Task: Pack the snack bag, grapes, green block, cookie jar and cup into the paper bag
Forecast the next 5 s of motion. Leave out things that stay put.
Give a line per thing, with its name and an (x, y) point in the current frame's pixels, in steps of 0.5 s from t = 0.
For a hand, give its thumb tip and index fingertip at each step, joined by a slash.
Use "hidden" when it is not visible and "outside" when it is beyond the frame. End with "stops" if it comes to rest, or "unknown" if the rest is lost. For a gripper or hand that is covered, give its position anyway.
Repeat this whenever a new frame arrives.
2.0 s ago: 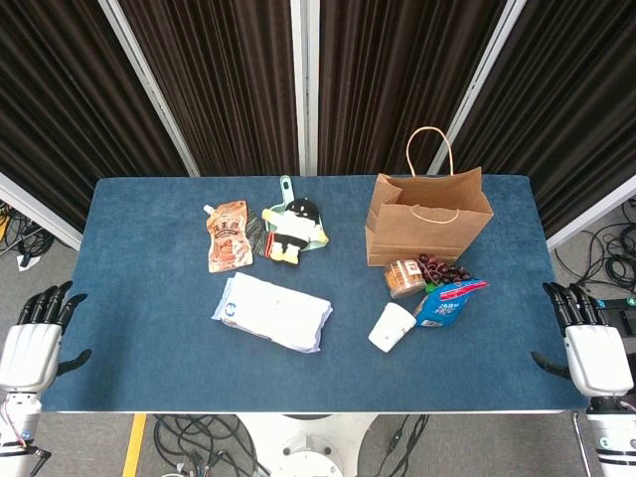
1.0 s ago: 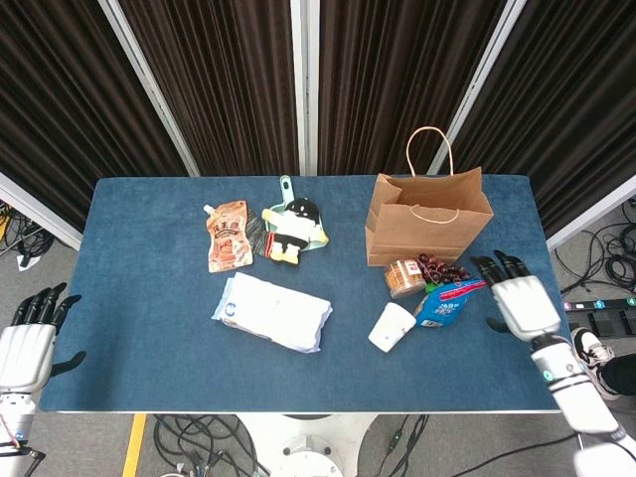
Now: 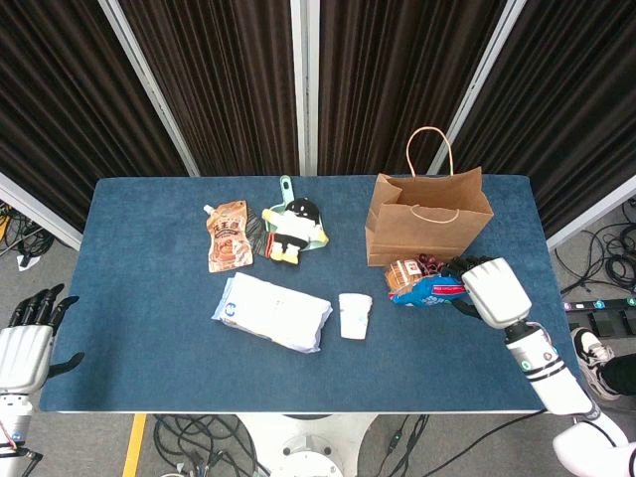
blue snack bag: (431, 291) (453, 222) (472, 160) (456, 180) (447, 215) (436, 210) stops
dark red grapes: (443, 271) (445, 273) (445, 273) (445, 273) (445, 273) (445, 273) (445, 273) (445, 273) (442, 275) (432, 284) (425, 284)
green block: hidden (443, 289) (443, 289) (443, 289) (443, 289) (443, 289) (443, 289) (443, 289) (441, 291) (430, 300) (428, 301)
clear cookie jar: (404, 278) (404, 278) (404, 278) (404, 278) (404, 278) (404, 278) (404, 278) (404, 278) (402, 279) (390, 284) (383, 285)
right robot hand: (453, 302)/(441, 270) (484, 243)/(479, 205) (492, 174)/(503, 134) (475, 193)/(477, 157) (463, 213)/(464, 145) (490, 235)/(494, 166) (508, 316)/(498, 262) (484, 311)/(473, 255) (462, 310)/(452, 263) (446, 316)/(434, 274) (435, 307)/(422, 269)

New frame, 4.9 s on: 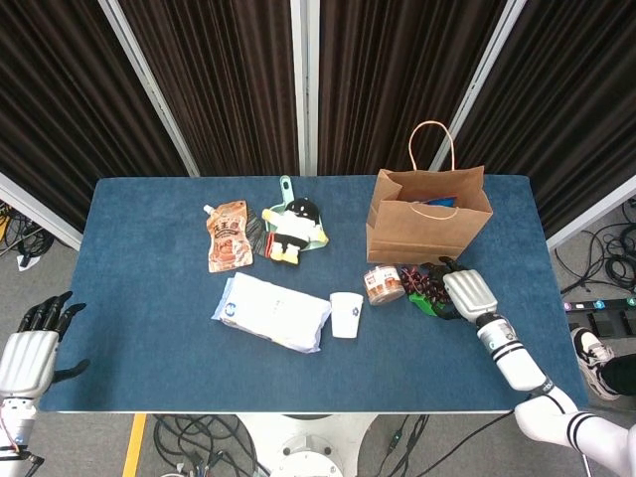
dark red grapes: (425, 284) (426, 285) (429, 295) (431, 285) (437, 242) (455, 175) (446, 181) hidden hidden hidden hidden
clear cookie jar: (384, 285) (382, 285) (382, 285) (391, 283) (399, 281) stops
left robot hand: (88, 362)/(85, 305) (89, 362)/(86, 305) (90, 361)/(87, 304) (91, 361)/(88, 304) (91, 360)/(88, 303) (91, 360)/(88, 303) (92, 361)/(89, 304) (93, 358)/(90, 302) stops
right robot hand: (435, 308)/(421, 267) (434, 305)/(424, 275) (435, 303)/(428, 281) (439, 295)/(434, 271) (449, 252)/(445, 230) (467, 193)/(463, 157) (456, 194)/(449, 158) (460, 207)/(465, 143) (501, 303)/(498, 247) (483, 333)/(475, 266) (442, 321)/(434, 264)

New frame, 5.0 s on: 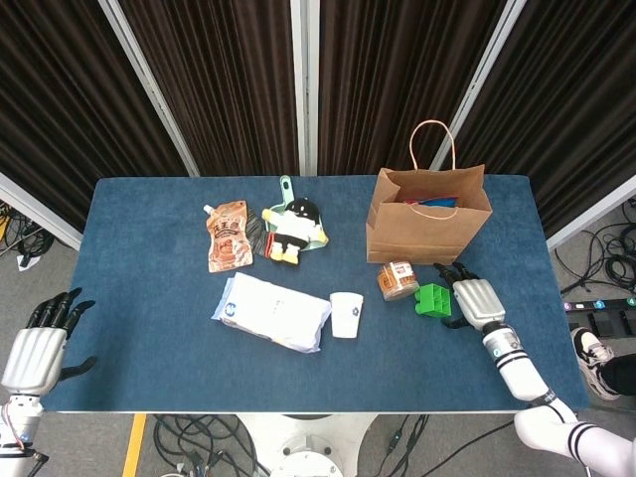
green block: (433, 301) (433, 284) (449, 242) (469, 187) (450, 189) hidden hidden hidden hidden hidden hidden
right robot hand: (442, 321)/(434, 264) (435, 304)/(426, 257) (443, 264)/(441, 218) (460, 209)/(463, 162) (450, 203)/(453, 141) (455, 206)/(460, 136) (469, 305)/(456, 259) (433, 312)/(407, 261) (414, 309)/(388, 261) (398, 307)/(372, 263) (397, 300)/(380, 263)

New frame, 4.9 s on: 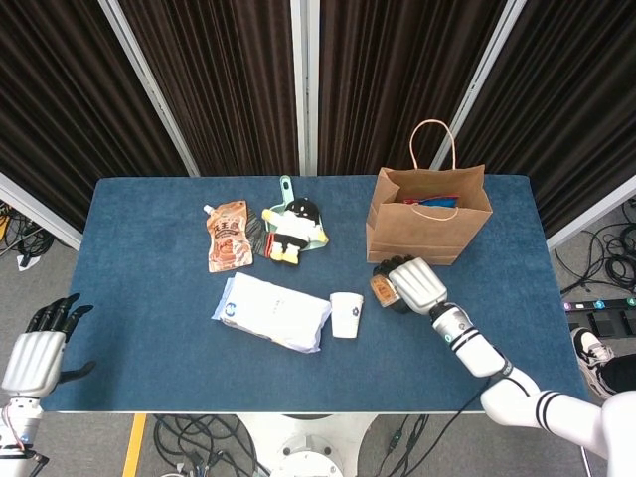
clear cookie jar: (389, 287) (413, 247) (455, 184) (459, 171) (441, 192) stops
white paper cup: (346, 315) (346, 315) (346, 315) (346, 315) (346, 315) (346, 315) (346, 315) (346, 315) (346, 315) (344, 314) (339, 300)
right robot hand: (393, 306)/(375, 271) (414, 277)/(399, 231) (448, 213)/(446, 162) (450, 195)/(452, 146) (443, 203)/(445, 146) (445, 227)/(444, 172) (440, 284)/(425, 239) (412, 334)/(385, 285) (373, 323)/(348, 274) (361, 318)/(344, 282) (353, 314)/(349, 294)

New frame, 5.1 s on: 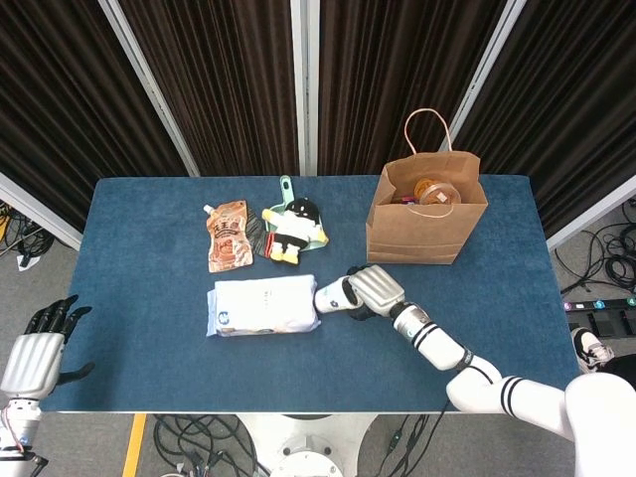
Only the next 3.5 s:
white paper cup: (338, 295) (358, 283) (413, 237) (450, 196) (463, 169) (449, 163) stops
right robot hand: (351, 313)/(350, 296) (367, 305)/(374, 298) (419, 272)/(433, 268) (449, 224)/(462, 219) (458, 197)/(466, 179) (448, 202)/(449, 146) (466, 234)/(467, 166) (511, 319)/(515, 257)

